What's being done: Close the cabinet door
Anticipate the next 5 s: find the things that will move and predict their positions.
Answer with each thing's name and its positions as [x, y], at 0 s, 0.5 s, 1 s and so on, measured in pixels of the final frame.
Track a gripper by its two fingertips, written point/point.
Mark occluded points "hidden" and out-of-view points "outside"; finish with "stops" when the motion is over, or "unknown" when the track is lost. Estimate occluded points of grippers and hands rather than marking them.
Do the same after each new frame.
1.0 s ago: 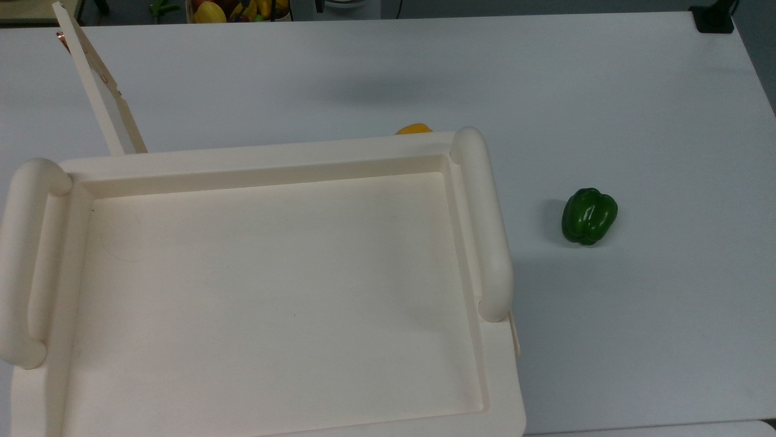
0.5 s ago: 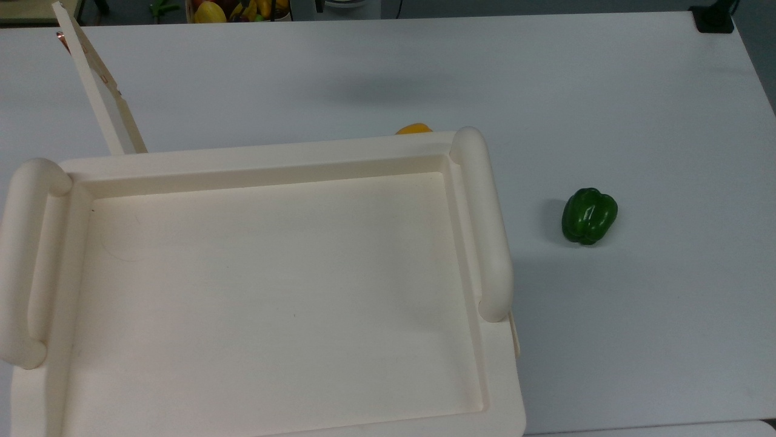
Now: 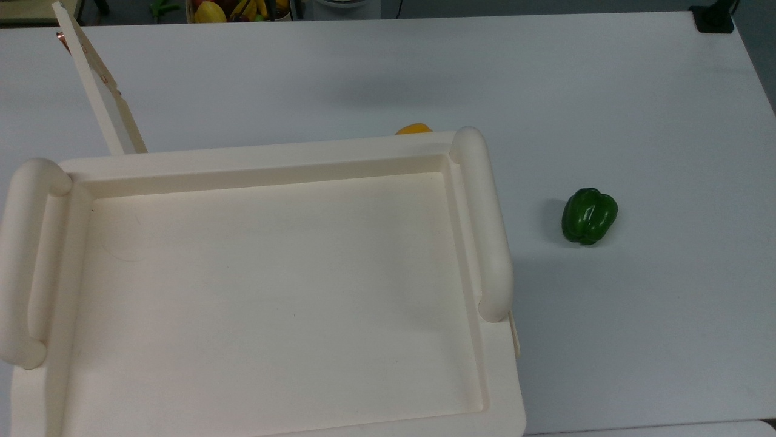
cream cabinet door: [104, 92] [104, 92] [104, 92] [104, 92] [104, 92] [125, 91] [201, 96] [259, 115] [299, 141] hidden hidden
black robot gripper: outside outside outside outside outside [73, 93]/[82, 91] [152, 104]/[161, 100] [206, 121]/[217, 117] [223, 153]/[236, 151] [228, 174]/[241, 171] [235, 180]/[248, 177]

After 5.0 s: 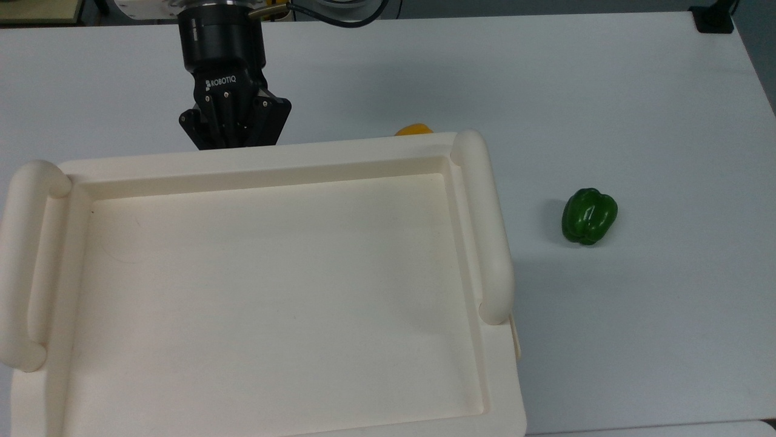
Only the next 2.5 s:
black robot gripper: [234, 181]/[247, 178] [255, 155]/[271, 152] [269, 88]/[309, 83] outside outside [289, 13]/[353, 21]

